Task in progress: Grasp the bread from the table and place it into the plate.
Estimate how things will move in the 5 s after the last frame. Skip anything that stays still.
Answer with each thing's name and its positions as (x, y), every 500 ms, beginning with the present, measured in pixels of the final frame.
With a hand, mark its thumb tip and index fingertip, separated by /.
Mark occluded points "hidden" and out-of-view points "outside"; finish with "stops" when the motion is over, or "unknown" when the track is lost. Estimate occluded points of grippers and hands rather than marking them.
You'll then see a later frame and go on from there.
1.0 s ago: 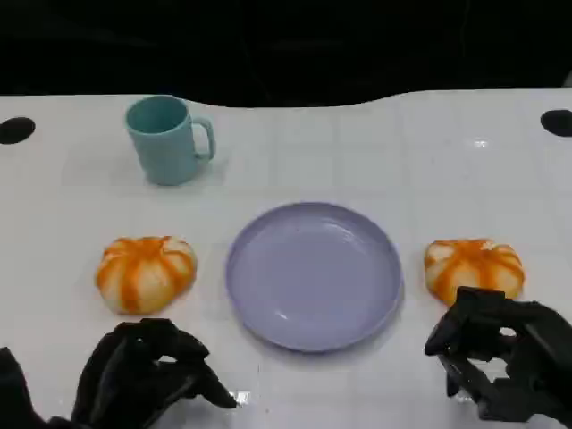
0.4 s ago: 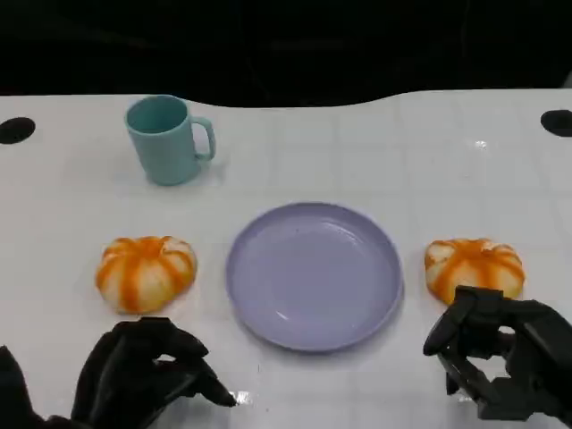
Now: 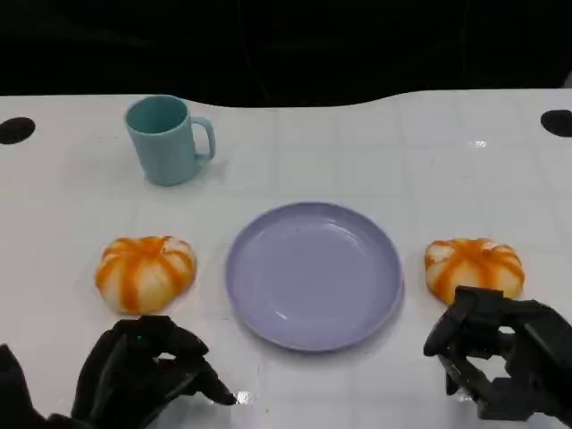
orange-striped bread bun: (474, 278) (474, 278) (474, 278) (474, 278) (474, 278) (474, 278) (474, 278) (471, 272) (461, 249) (455, 233) (400, 216)
right black robot hand: (441, 356)/(425, 353) (439, 338)/(417, 326) (443, 326)/(414, 277) (455, 328)/(418, 264) (467, 329)/(422, 252) (475, 327)/(423, 240) (474, 323)/(425, 245) (475, 319)/(422, 251) (454, 290)/(415, 245) (448, 283)/(416, 249) (397, 268)/(367, 237)

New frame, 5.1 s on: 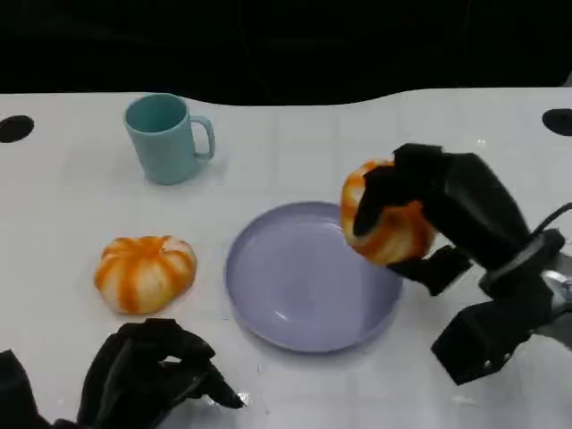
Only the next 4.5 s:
orange-striped bread bun: (389, 213) (336, 253) (318, 277) (299, 301) stops
right black robot hand: (387, 265)/(357, 234) (334, 302)/(308, 271) (336, 305)/(299, 254) (338, 307)/(289, 238) (373, 325)/(333, 276) (409, 343)/(377, 315) (440, 359)/(417, 350) (449, 367)/(434, 364) stops

